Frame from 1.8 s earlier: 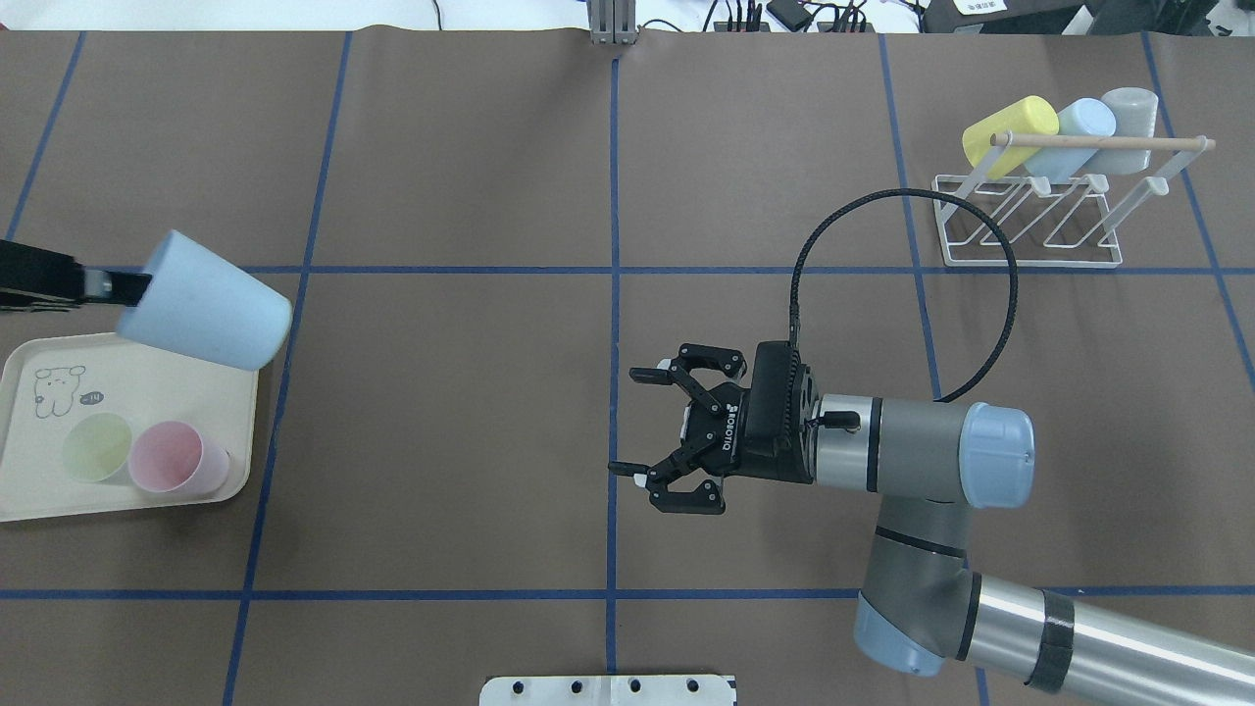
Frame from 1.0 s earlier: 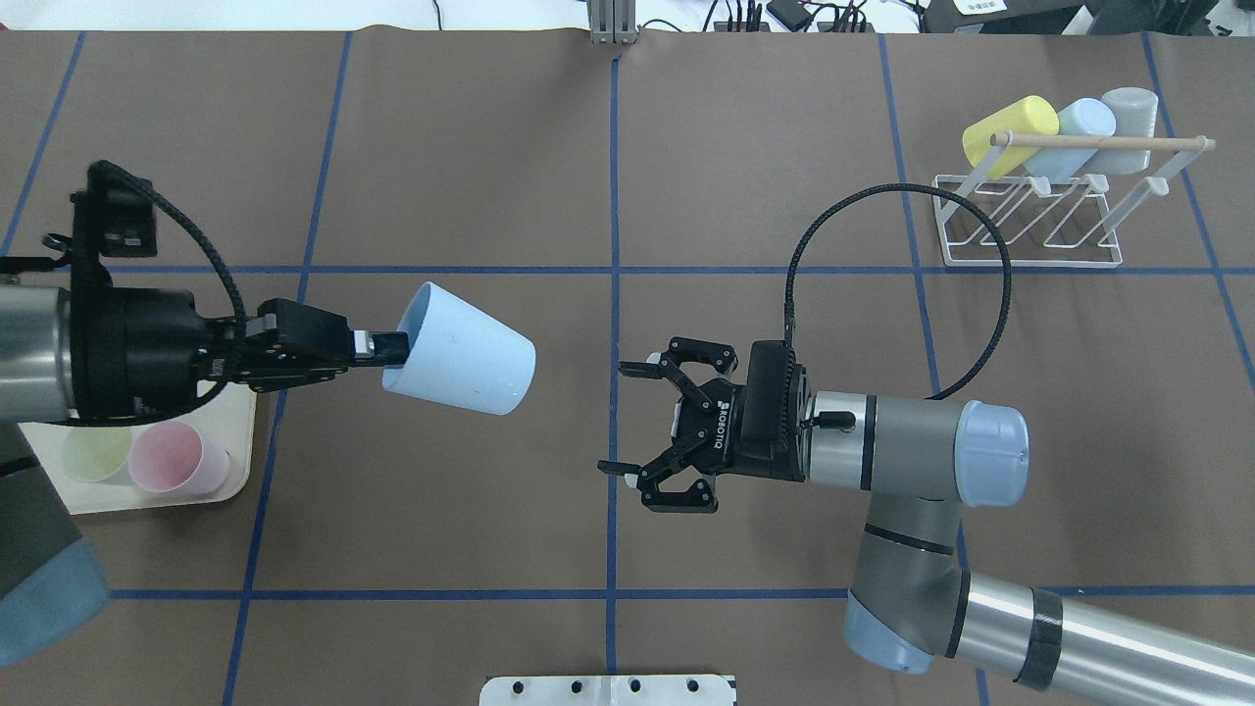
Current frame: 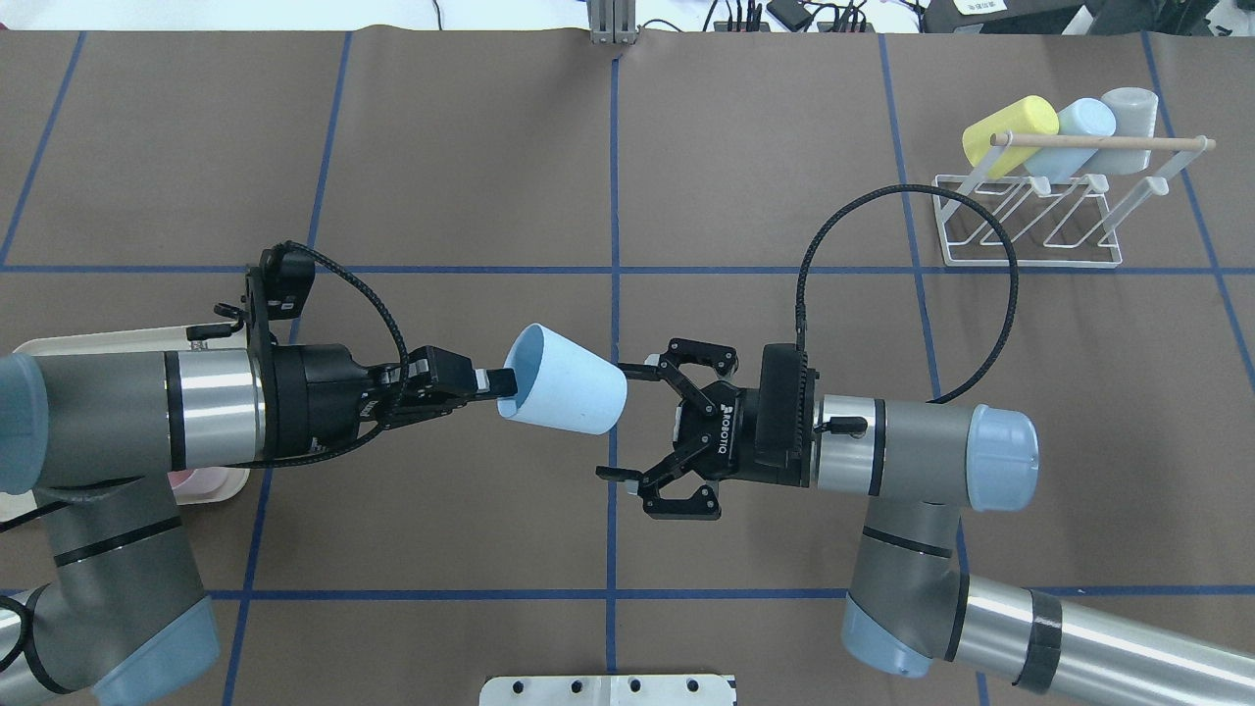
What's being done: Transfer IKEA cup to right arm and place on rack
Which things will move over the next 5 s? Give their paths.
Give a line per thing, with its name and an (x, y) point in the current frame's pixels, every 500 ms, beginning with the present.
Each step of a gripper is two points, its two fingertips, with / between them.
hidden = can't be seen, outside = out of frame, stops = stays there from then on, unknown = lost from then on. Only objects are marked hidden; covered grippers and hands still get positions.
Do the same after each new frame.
light blue cup: (561, 380) (571, 392) (580, 403) (590, 410) (599, 397) (634, 340) (701, 259) (873, 214) (1045, 170) (1178, 138) (1197, 146)
robot's left gripper: (515, 387)/(516, 386) (525, 407)/(526, 407) (533, 417)/(534, 416) (541, 418)/(542, 418) (534, 419)/(546, 412) (456, 397)/(503, 379) (354, 380)/(415, 375) (292, 366)/(356, 367) stops
robot's right gripper: (597, 468)/(614, 375) (597, 467)/(614, 374) (595, 466)/(612, 376) (593, 459)/(608, 379) (603, 440)/(617, 373) (625, 390)/(641, 328) (700, 297)/(718, 240) (874, 238)/(889, 177) (1142, 174)/(1143, 107) (1240, 150)/(1216, 92) outside/(1233, 108)

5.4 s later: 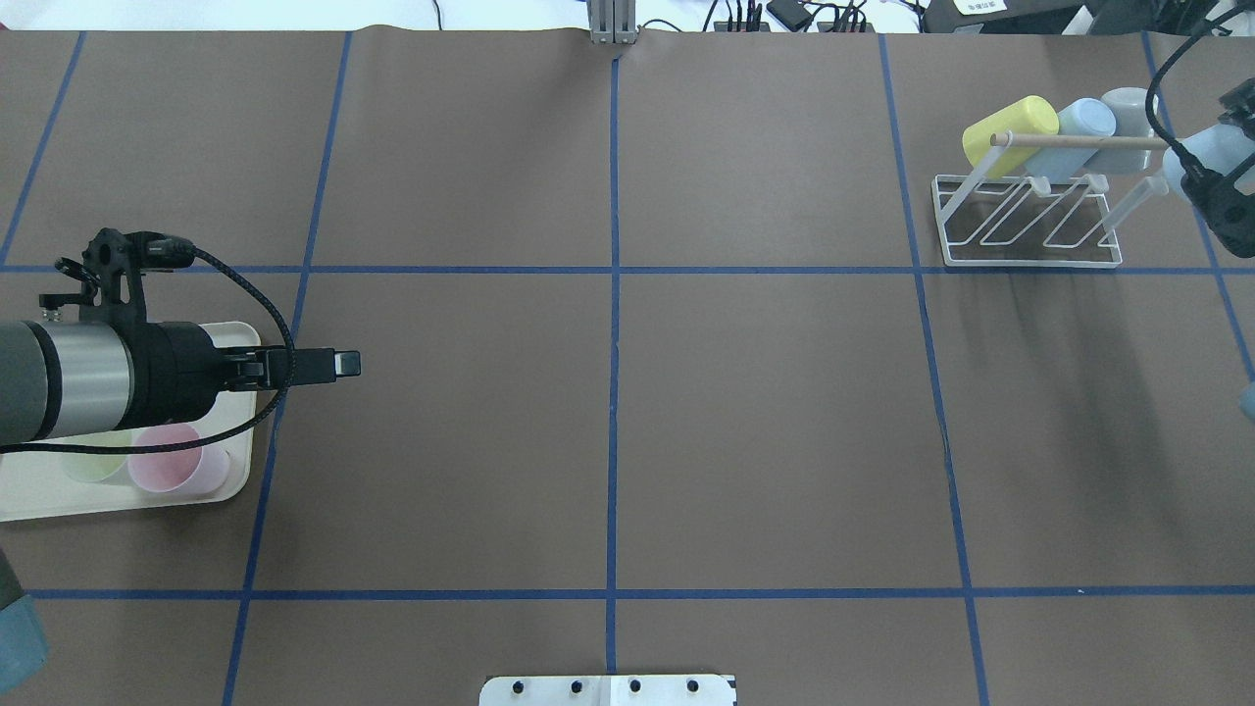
light blue cup: (1206, 157) (1191, 172) (1182, 180) (1166, 188) (1144, 199) stops
robot's left gripper: (293, 363)/(356, 362) (294, 365)/(358, 365) (295, 367)/(359, 367) (297, 368)/(361, 367) (298, 367)/(362, 367) (284, 367)/(348, 368) (172, 365)/(241, 377) (108, 380)/(181, 394) (38, 412)/(110, 430) (39, 423)/(99, 439) (75, 430)/(85, 433)
robot's right gripper: outside/(1229, 119) (1238, 189)/(1199, 144) (1236, 190)/(1196, 147) (1234, 191)/(1193, 148) (1231, 200)/(1180, 144) (1159, 181)/(1120, 114) (1024, 231)/(1023, 148) (865, 316)/(883, 239) (799, 354)/(818, 278) (788, 365)/(807, 289) (788, 367)/(806, 291)

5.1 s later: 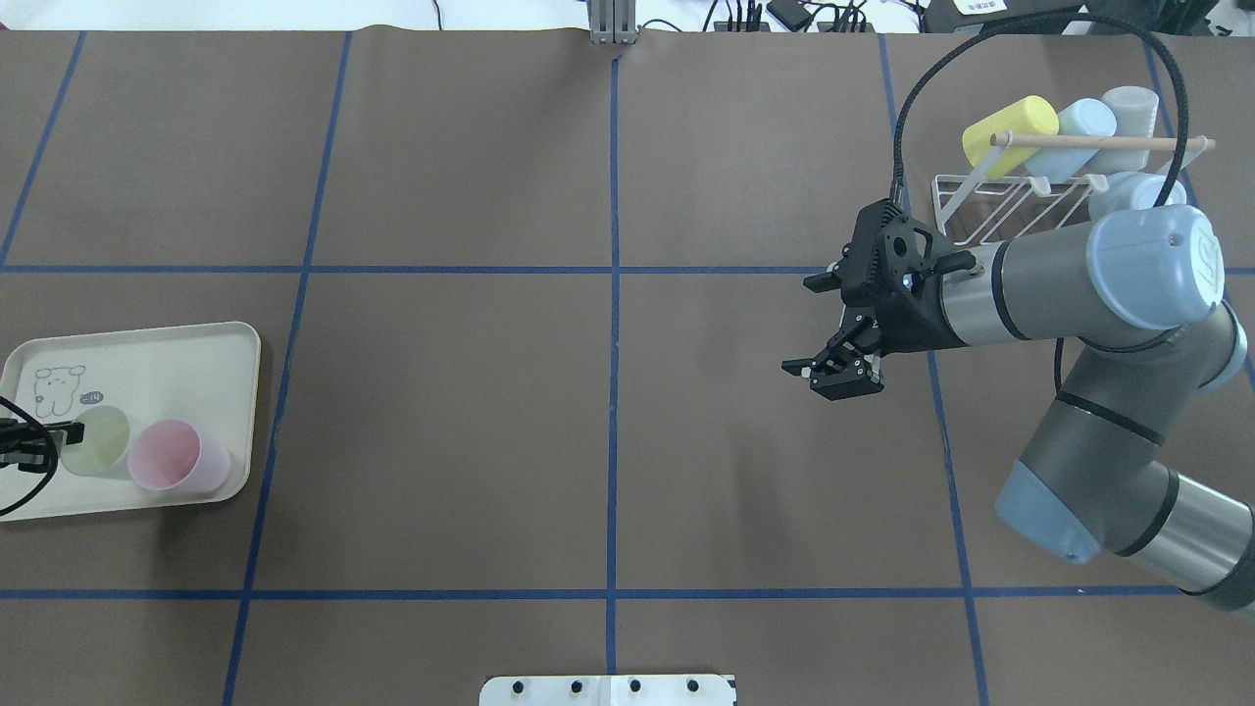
pale cream cup: (106, 443) (99, 431) (68, 351) (202, 294) (347, 281) (497, 310) (558, 354) (574, 385) (577, 401) stops
robot's left gripper: (77, 430)/(84, 432) (60, 412)/(62, 412) (22, 334)/(23, 334) (179, 277)/(180, 276) (345, 291)/(346, 290) (451, 315)/(452, 314) (516, 358)/(517, 357) (527, 392)/(528, 391) (530, 404)/(531, 404) stops
robot's right gripper: (787, 367)/(806, 291) (781, 369)/(799, 293) (728, 405)/(743, 326) (673, 442)/(688, 361) (640, 461)/(657, 377) (609, 464)/(629, 379) (593, 468)/(616, 382) (589, 467)/(613, 380) (586, 465)/(610, 378) (584, 457)/(606, 376) (585, 445)/(603, 382)

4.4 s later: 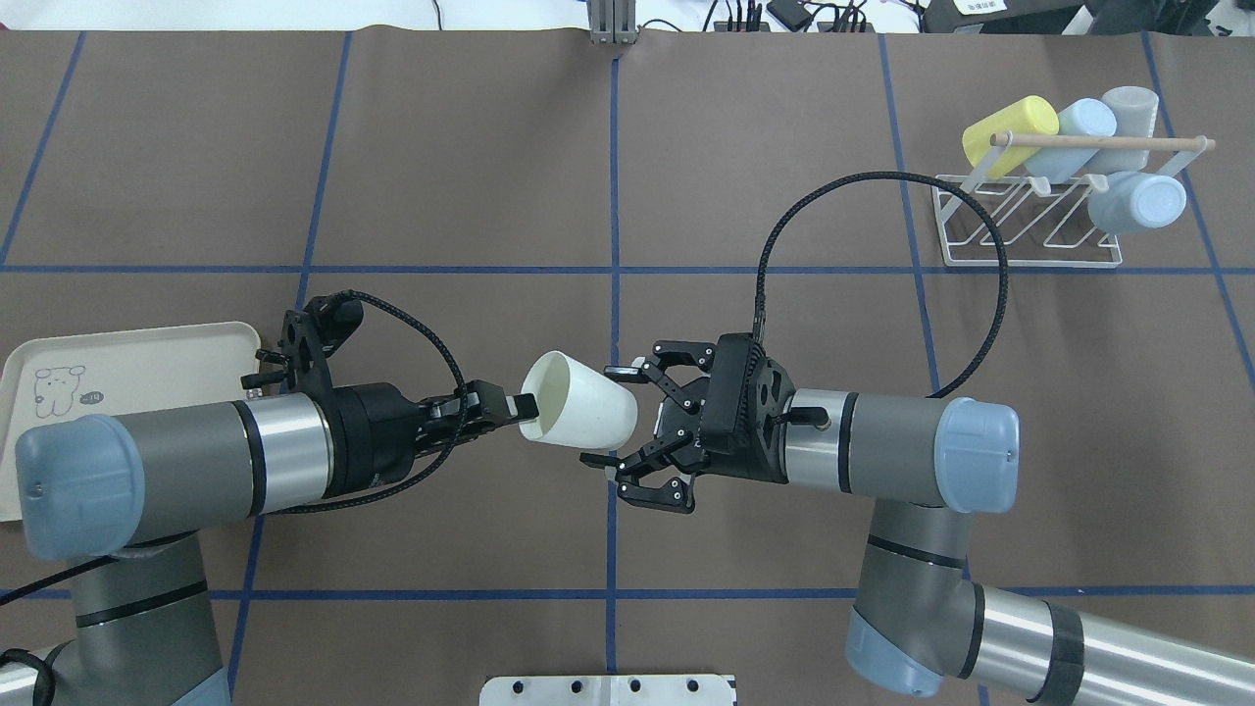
pale cream cup: (578, 402) (584, 399) (597, 393) (654, 338) (751, 271) (908, 208) (1064, 146) (1156, 119) (1147, 137) (1134, 149) (1128, 157)
robot's left gripper: (531, 404)/(532, 404) (535, 405)/(536, 404) (501, 402)/(533, 386) (354, 375)/(418, 362) (187, 353)/(259, 359) (162, 348)/(235, 357) stops
robot's right gripper: (584, 458)/(606, 376) (583, 446)/(601, 383) (600, 438)/(618, 376) (665, 378)/(684, 323) (756, 303)/(776, 249) (932, 228)/(940, 165) (1133, 162)/(1123, 97) (1221, 141)/(1196, 83) (1199, 158)/(1169, 105) (1196, 163)/(1164, 113) (1193, 170)/(1160, 121)

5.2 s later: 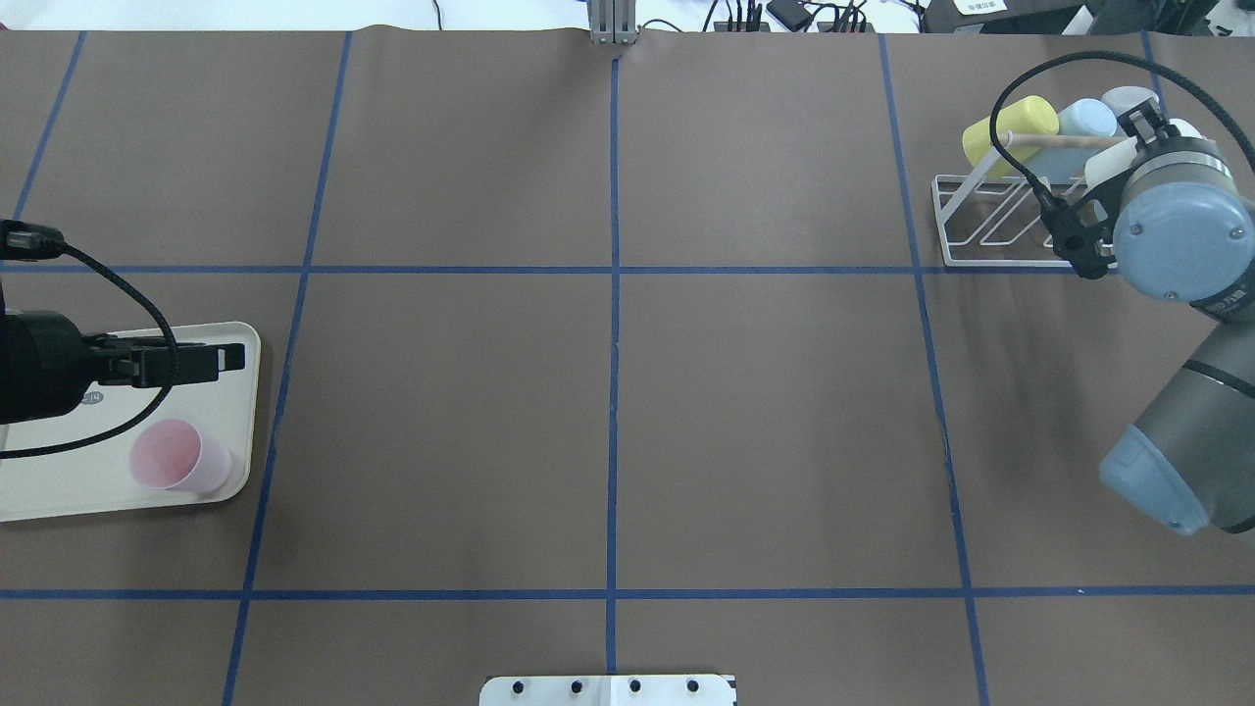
pale cream cup: (1126, 161) (1116, 171) (1104, 184) hidden hidden hidden (1079, 208) stops
pink cup: (182, 457) (182, 457) (182, 457) (182, 457) (182, 457) (182, 457) (182, 457) (182, 457) (181, 451) (182, 445) (218, 417)
robot's left gripper: (169, 346)/(241, 355) (170, 346)/(242, 355) (171, 347)/(243, 355) (170, 346)/(243, 355) (110, 344)/(186, 360) (50, 359)/(125, 377) (70, 395)/(136, 406) (105, 435)/(169, 441) (132, 437)/(148, 439) (143, 436)/(144, 436) (137, 407)/(138, 408)
robot's right gripper: (1187, 174)/(1154, 126) (1175, 179)/(1141, 133) (1160, 190)/(1124, 144) (1153, 193)/(1105, 131) (1093, 198)/(1063, 125) (966, 252)/(979, 171) (845, 320)/(882, 248) (819, 338)/(857, 268) (817, 342)/(855, 272) (816, 343)/(854, 273) (780, 358)/(815, 288)

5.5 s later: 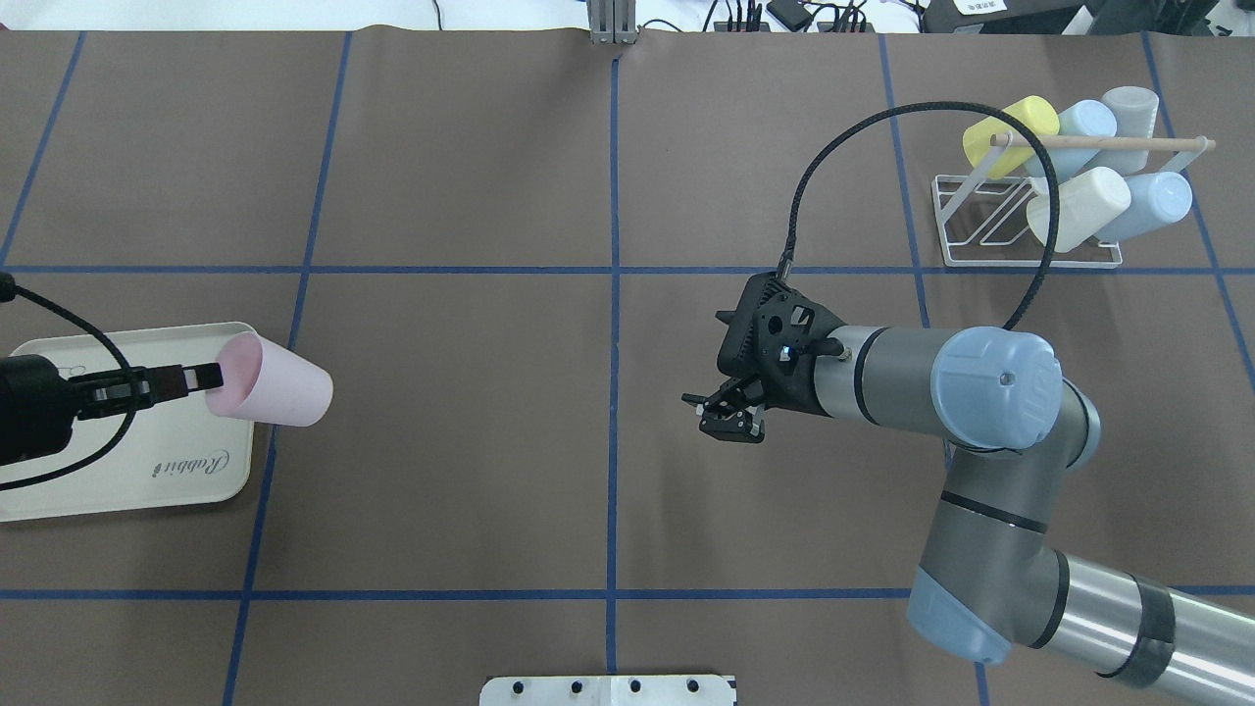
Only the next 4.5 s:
pink cup: (269, 380) (381, 349) (484, 371) (552, 397) (578, 427) (588, 433) (595, 433) (598, 433) (598, 433) (608, 420)
robot's left gripper: (218, 373)/(220, 373) (341, 340)/(342, 340) (432, 367)/(433, 367) (506, 396)/(507, 396) (526, 423)/(528, 423) (545, 427)/(546, 427) (547, 426)/(549, 426) (547, 426)/(548, 426) (536, 424)/(559, 418) (460, 402)/(517, 389)
robot's right gripper: (688, 398)/(718, 323) (630, 443)/(652, 363) (611, 477)/(631, 389) (605, 494)/(624, 403) (604, 495)/(623, 404) (605, 494)/(623, 402) (604, 493)/(623, 402) (602, 489)/(620, 404) (600, 478)/(613, 413) (615, 461)/(629, 398)

